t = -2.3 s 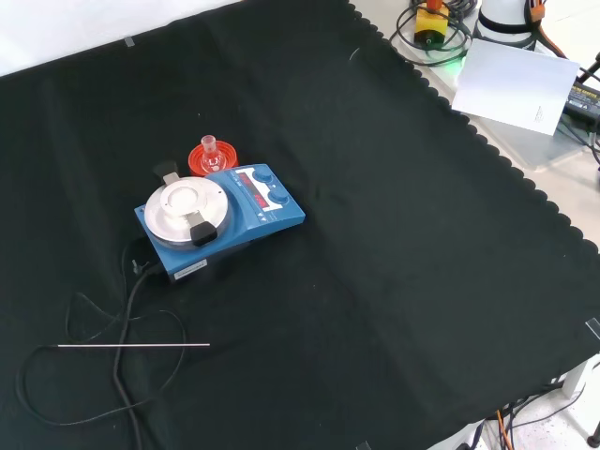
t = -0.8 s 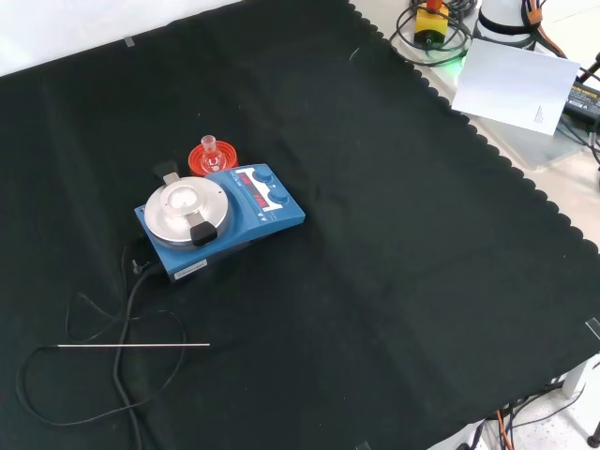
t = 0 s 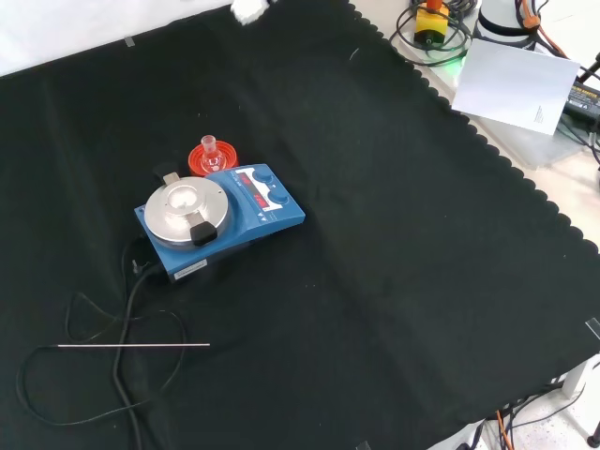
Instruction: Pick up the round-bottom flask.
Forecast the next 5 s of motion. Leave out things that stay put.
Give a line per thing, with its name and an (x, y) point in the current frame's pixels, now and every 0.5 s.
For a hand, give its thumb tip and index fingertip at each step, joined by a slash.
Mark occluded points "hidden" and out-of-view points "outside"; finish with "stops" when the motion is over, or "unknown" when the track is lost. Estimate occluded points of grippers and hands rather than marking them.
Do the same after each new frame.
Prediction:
white five-fingered robot hand: (241, 18)/(187, 0) (226, 62)/(168, 39) (223, 104)/(166, 82) (227, 126)/(167, 104) (230, 139)/(173, 120) (231, 143)/(189, 131) (230, 144)/(199, 137) (229, 146)/(196, 138) (227, 149)/(194, 139) stops

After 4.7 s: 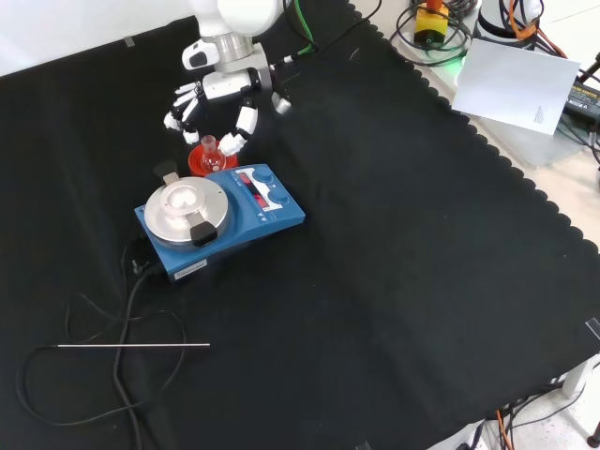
white five-fingered robot hand: (225, 150)/(193, 140) (221, 148)/(196, 141) (221, 149)/(195, 142) (220, 149)/(196, 143) (218, 148)/(200, 143) (215, 145)/(202, 139) (219, 147)/(192, 138) (222, 156)/(186, 144) (220, 158)/(188, 149) (217, 157)/(194, 150) (217, 157)/(200, 151)

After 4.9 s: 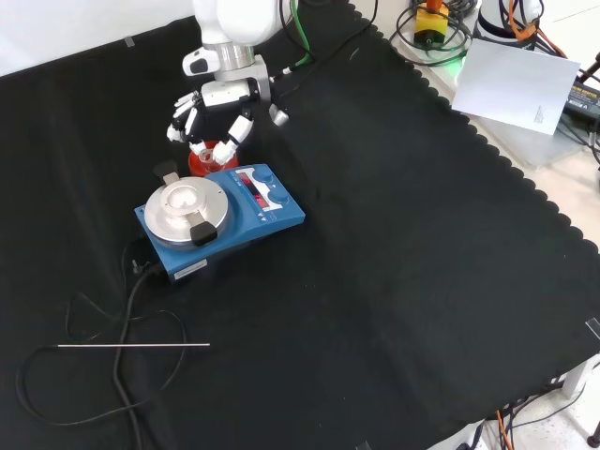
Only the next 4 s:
clear glass round-bottom flask: (212, 160) (211, 160) (211, 160) (211, 160) (211, 160) (212, 160) (211, 154) (209, 138) (207, 127)
white five-fingered robot hand: (217, 157)/(200, 151) (216, 157)/(200, 151) (219, 162)/(193, 153) (220, 164)/(192, 155) (220, 164)/(195, 157) (219, 165)/(197, 159) (218, 156)/(196, 149) (216, 138)/(195, 130) (215, 127)/(194, 117)

